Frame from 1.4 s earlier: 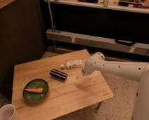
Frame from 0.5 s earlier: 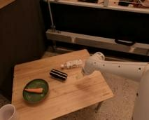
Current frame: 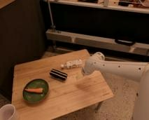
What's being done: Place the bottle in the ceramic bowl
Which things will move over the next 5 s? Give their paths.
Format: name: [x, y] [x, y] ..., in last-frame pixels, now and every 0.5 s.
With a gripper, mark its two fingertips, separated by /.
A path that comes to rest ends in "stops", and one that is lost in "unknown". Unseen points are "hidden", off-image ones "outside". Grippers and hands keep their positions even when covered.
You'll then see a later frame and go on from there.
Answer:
robot's right gripper: [77, 77]/[88, 70] [77, 76]/[88, 69] [74, 67]/[81, 57] [72, 65]/[78, 53] [70, 68]/[73, 56] [69, 72]/[69, 60] [68, 71]/[68, 62] [69, 68]/[69, 66] stops

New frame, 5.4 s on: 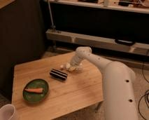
clear plastic bottle with white cap: [72, 67] [72, 67] [72, 66] [72, 64] [72, 61] [60, 62] [49, 66] [44, 71] [40, 76] [39, 77] [37, 78]
robot's right gripper: [69, 67]/[69, 66] [69, 67]/[69, 66] [69, 67]/[69, 66] [69, 63]/[69, 62] [68, 62]/[67, 61] [55, 63]/[55, 62] [46, 67]/[46, 67] [41, 73]/[40, 72] [37, 78]/[36, 77] [36, 78]/[36, 77] [34, 80]/[33, 79]

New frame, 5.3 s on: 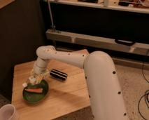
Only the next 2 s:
clear plastic bottle with white cap: [36, 79] [36, 79] [31, 83] [33, 86] [32, 87]
robot's right gripper: [34, 80]/[33, 79] [34, 80]/[33, 79] [28, 85]/[27, 84] [32, 91]/[28, 86] [33, 94]/[23, 83]

